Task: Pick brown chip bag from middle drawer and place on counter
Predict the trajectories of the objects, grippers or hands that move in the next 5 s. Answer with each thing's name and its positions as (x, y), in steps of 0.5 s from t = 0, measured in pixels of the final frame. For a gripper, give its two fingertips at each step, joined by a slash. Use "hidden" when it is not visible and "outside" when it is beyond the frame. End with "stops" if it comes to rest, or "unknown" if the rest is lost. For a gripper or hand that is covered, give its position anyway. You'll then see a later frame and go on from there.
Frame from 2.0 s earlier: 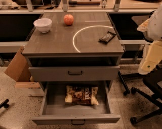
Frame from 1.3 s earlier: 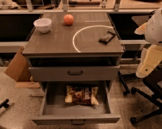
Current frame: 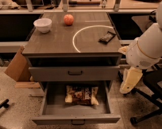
robot gripper with yellow fingers: (119, 51)/(122, 92) (113, 59)/(116, 98) (107, 66)/(108, 104) (104, 71)/(105, 108) (102, 72)/(104, 109) (98, 78)/(100, 114) (93, 84)/(94, 119) (91, 84)/(93, 118) (89, 84)/(92, 115) (88, 84)/(89, 113) (86, 86)/(86, 110)

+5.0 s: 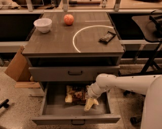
brown chip bag: (82, 95) (82, 95) (82, 95) (82, 95) (82, 95) (82, 95) (82, 95) (82, 96) (84, 98) (87, 96) (94, 92)
robot gripper with yellow fingers: (86, 86)/(86, 110) (86, 86)/(85, 110) (87, 86)/(85, 110) (86, 86)/(84, 109) (85, 86)/(83, 109) (85, 86)/(82, 108) (84, 87)/(82, 106) (84, 91)/(82, 103) (84, 95)/(83, 101) (89, 94)/(88, 99) (98, 91)/(97, 96)

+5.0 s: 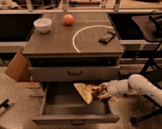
brown chip bag: (94, 92) (94, 92) (95, 91) (99, 87) (101, 82) (100, 75) (94, 61) (90, 46) (86, 38) (83, 31) (79, 24)
robot gripper with yellow fingers: (98, 91)/(97, 96) (98, 91)/(98, 96) (99, 90)/(98, 95) (104, 85)/(103, 91) (106, 80)/(106, 88) (105, 73)/(105, 81) (100, 58)/(100, 67) (96, 43)/(96, 52) (93, 34)/(93, 44) (88, 28)/(88, 37) (83, 22)/(84, 30)

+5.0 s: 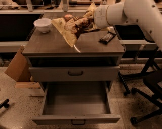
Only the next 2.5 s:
brown chip bag: (79, 24) (75, 22) (72, 20) (72, 19) (73, 19) (75, 27)
robot gripper with yellow fingers: (83, 22)/(84, 30) (79, 20)/(79, 27) (76, 18)/(76, 25) (75, 16)/(75, 24) (75, 13)/(74, 24) (80, 4)/(78, 32)

